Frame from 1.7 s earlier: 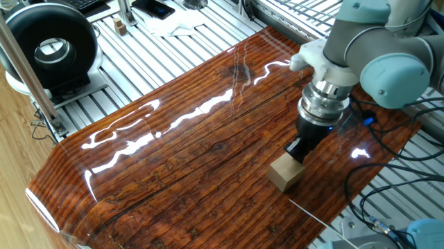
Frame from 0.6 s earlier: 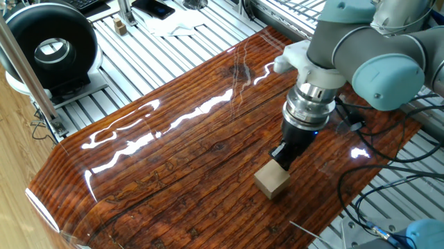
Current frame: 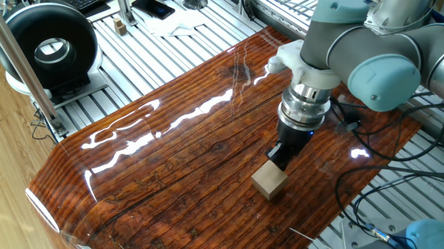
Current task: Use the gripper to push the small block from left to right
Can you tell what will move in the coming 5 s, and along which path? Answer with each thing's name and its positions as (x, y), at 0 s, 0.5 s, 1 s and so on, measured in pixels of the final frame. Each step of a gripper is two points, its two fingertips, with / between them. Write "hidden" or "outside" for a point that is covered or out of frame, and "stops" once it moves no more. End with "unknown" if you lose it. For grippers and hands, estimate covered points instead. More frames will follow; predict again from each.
small wooden block: (270, 180) (270, 180) (270, 181) (269, 183) (266, 185) (263, 185) (263, 186) (261, 192) (259, 195) (258, 200) (255, 204)
gripper: (279, 168)/(280, 167) (280, 165)/(280, 165) (279, 165)/(279, 164) (277, 167)/(277, 167) (274, 168)/(275, 168) (269, 167)/(269, 167) (270, 167)/(270, 167) (271, 175)/(271, 174) (269, 182)/(269, 181) (271, 187)/(272, 187) (268, 191)/(268, 191)

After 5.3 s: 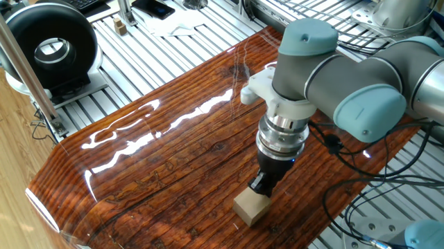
small wooden block: (252, 206) (248, 211) (244, 215) (237, 220) (230, 224) (223, 227) (217, 230) (211, 232) (204, 234) (196, 237) (194, 239)
gripper: (265, 194)/(265, 193) (262, 197)/(262, 197) (257, 203)/(258, 203) (252, 208)/(253, 208) (244, 212)/(245, 212) (238, 216)/(238, 216) (233, 219)/(234, 218) (228, 220)/(228, 220) (222, 223)/(222, 223) (214, 226)/(215, 226) (210, 228)/(211, 228)

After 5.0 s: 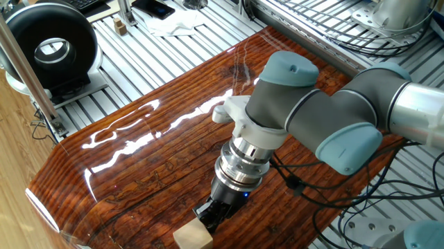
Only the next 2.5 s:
small wooden block: (194, 239) (190, 239) (185, 240) stops
gripper: (210, 228)/(210, 228) (206, 228)/(206, 228) (201, 227)/(201, 227) (200, 230)/(200, 230) (199, 231)/(200, 231) (206, 225)/(207, 224)

